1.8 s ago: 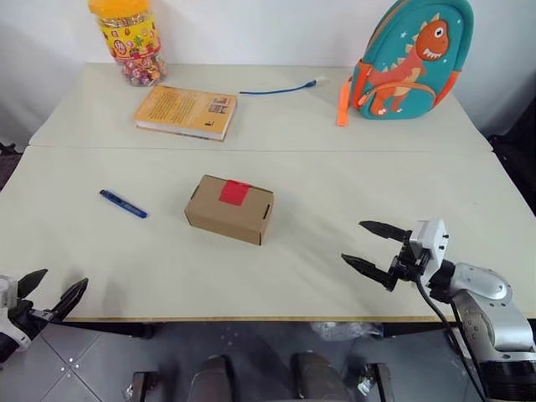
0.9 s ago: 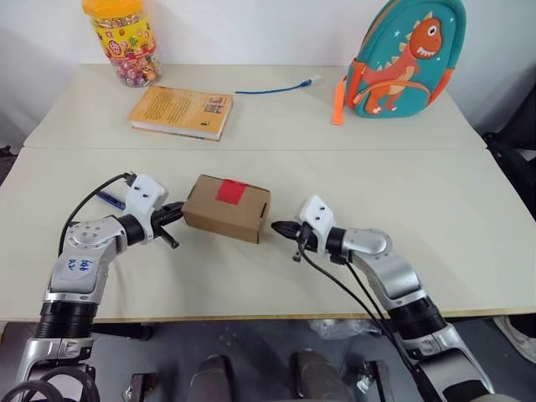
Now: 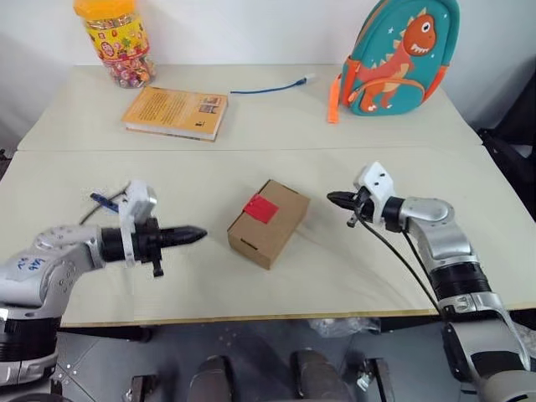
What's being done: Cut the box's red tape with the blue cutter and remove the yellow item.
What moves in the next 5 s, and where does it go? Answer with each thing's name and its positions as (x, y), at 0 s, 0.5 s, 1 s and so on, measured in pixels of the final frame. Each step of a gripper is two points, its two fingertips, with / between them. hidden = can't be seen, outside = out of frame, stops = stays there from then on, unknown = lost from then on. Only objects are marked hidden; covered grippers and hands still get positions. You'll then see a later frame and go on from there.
cardboard box with red tape: (268, 224) (272, 219) (273, 218) (275, 218) (278, 210) (280, 203) (281, 203) (294, 217) (302, 227) (304, 228) (307, 229)
left gripper: (207, 231)/(207, 234) (225, 223)/(225, 226) (220, 208)/(220, 212) (233, 221)/(234, 224) (259, 235)/(259, 239) (271, 239)/(271, 242) (269, 229)/(269, 233) (277, 235)/(277, 238) (281, 247)/(281, 250) (174, 271)/(189, 269) (0, 310)/(39, 300)
right gripper: (327, 194)/(327, 198) (316, 204)/(316, 208) (314, 232)/(314, 236) (313, 215)/(313, 219) (315, 203)/(315, 206) (319, 211)/(319, 215) (313, 201)/(313, 204) (318, 205)/(318, 208) (327, 214)/(327, 217) (333, 205)/(331, 226) (343, 189)/(337, 239)

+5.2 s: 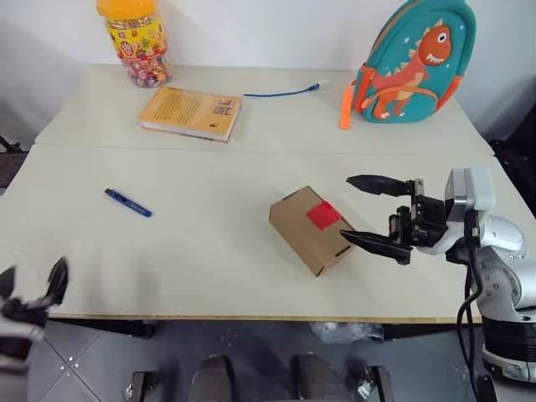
blue cutter: (128, 203) hidden (126, 203) (126, 203) hidden hidden (208, 225) (269, 291) (288, 293) stops
left gripper: (14, 266)/(64, 256) (120, 224)/(154, 208) (120, 216)/(151, 204) (121, 218)/(147, 206) (127, 219)/(141, 211) (147, 208)/(152, 207) (199, 230)/(202, 235) (257, 287)/(256, 293) (276, 290)/(275, 295) stops
right gripper: (346, 180)/(339, 232) (349, 180)/(346, 230) (350, 174)/(344, 223) (351, 170)/(343, 218) (352, 168)/(343, 217) (352, 171)/(344, 218) (344, 211)/(341, 258) (323, 276)/(326, 307) (305, 292)/(306, 297) (305, 289)/(306, 294) (305, 285)/(305, 290)

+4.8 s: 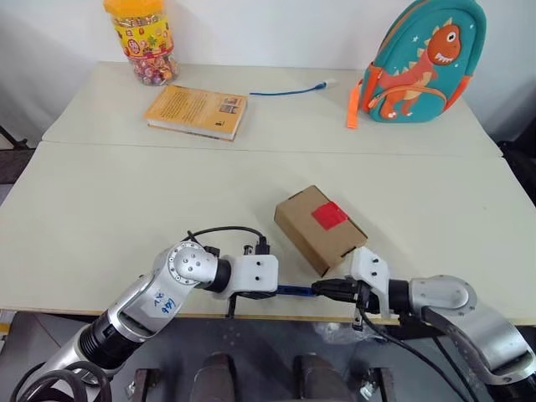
blue cutter: (291, 291) (292, 290) (291, 289) (288, 275) (294, 264) (299, 260) (307, 255) (324, 244) (363, 206) (368, 182) (354, 184)
left gripper: (279, 288)/(277, 294) (280, 288)/(278, 293) (279, 286)/(277, 293) (275, 272)/(274, 279) (280, 261)/(279, 267) (285, 257)/(284, 264) (273, 251)/(273, 258) (239, 240)/(241, 249) (269, 216)/(270, 223) (304, 203)/(304, 207) (308, 205)/(308, 208)
right gripper: (311, 285)/(312, 290) (296, 287)/(296, 291) (313, 279)/(312, 284) (333, 270)/(324, 281) (322, 263)/(310, 275) (310, 258)/(299, 267) (316, 252)/(309, 258) (343, 242)/(340, 247) (384, 204)/(382, 208) (383, 179)/(382, 183) (368, 181)/(367, 185)

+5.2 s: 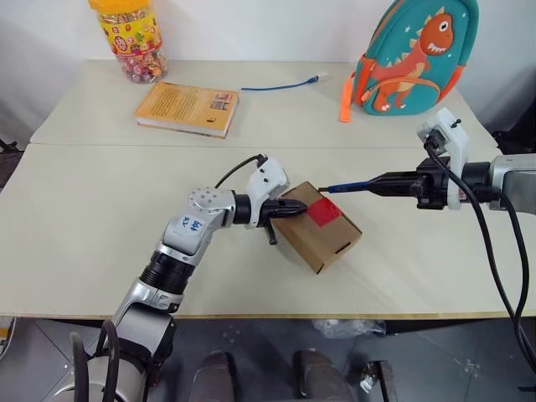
blue cutter: (353, 187) (352, 179) (351, 175) (351, 171) (350, 173) (348, 184) (348, 178) (347, 188) (348, 192) stops
right gripper: (367, 183)/(366, 188) (365, 176)/(364, 180) (365, 172)/(364, 177) (365, 169)/(364, 173) (363, 171)/(362, 175) (362, 182)/(361, 186) (362, 176)/(361, 180) (360, 185)/(360, 189) (361, 189)/(361, 193) (361, 191)/(361, 196) (362, 192)/(362, 197)

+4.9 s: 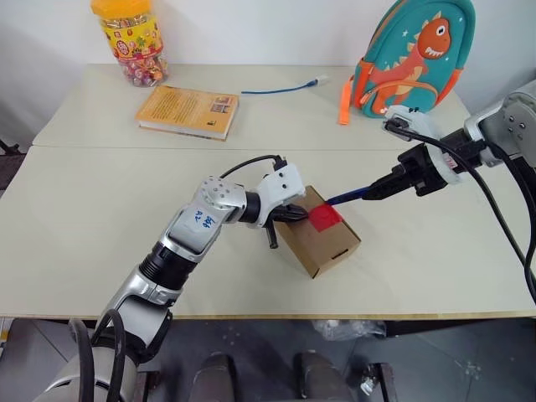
cardboard box with red tape: (316, 231) (316, 233) (320, 237) (321, 240) (322, 243) (323, 245) (323, 245) (322, 245) (322, 245) (318, 244) (320, 241)
blue cutter: (350, 196) (349, 196) (356, 199) (359, 204) (363, 209) (367, 214) (373, 225) (382, 238) (389, 252) (419, 210) (438, 197)
left gripper: (308, 213)/(308, 216) (309, 214)/(309, 218) (313, 219)/(313, 222) (315, 222)/(315, 225) (316, 224)/(316, 227) (317, 226)/(316, 230) (316, 227)/(316, 230) (315, 227)/(315, 230) (315, 227)/(315, 230) (311, 226)/(311, 229) (281, 215)/(281, 219)
right gripper: (362, 193)/(362, 198) (361, 191)/(361, 197) (368, 194)/(369, 200) (374, 202)/(374, 208) (379, 212)/(379, 218) (385, 221)/(384, 228) (393, 238)/(391, 245) (406, 256)/(404, 263) (414, 274)/(412, 280) (438, 238)/(436, 243) (436, 220)/(435, 224)

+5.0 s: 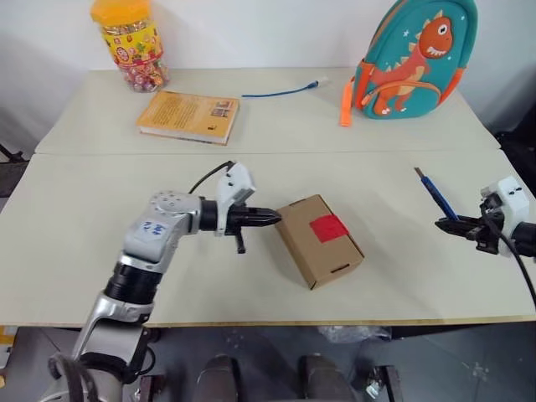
cardboard box with red tape: (320, 241) (311, 238) (312, 239) (292, 244) (286, 247) (285, 248) (283, 247) (285, 247) (289, 248) stops
blue cutter: (438, 197) (430, 209) (430, 216) (428, 216) (430, 217) (430, 214) (428, 213) (428, 215) (429, 216) stops
left gripper: (281, 215)/(281, 219) (250, 236)/(249, 240) (275, 247)/(275, 250) (263, 250)/(262, 254) (240, 258)/(239, 261) (264, 232)/(264, 235) (284, 229)/(284, 233) (287, 234)/(287, 237) (288, 237)/(288, 240) stops
right gripper: (436, 220)/(435, 224) (437, 208)/(421, 223) (356, 210)/(354, 213) (318, 244)/(318, 248) (320, 245)/(318, 251) (337, 221)/(319, 234) (329, 221)/(310, 233) (325, 225)/(303, 237) (335, 222)/(312, 237) (343, 219)/(322, 240) (347, 224)/(324, 241)

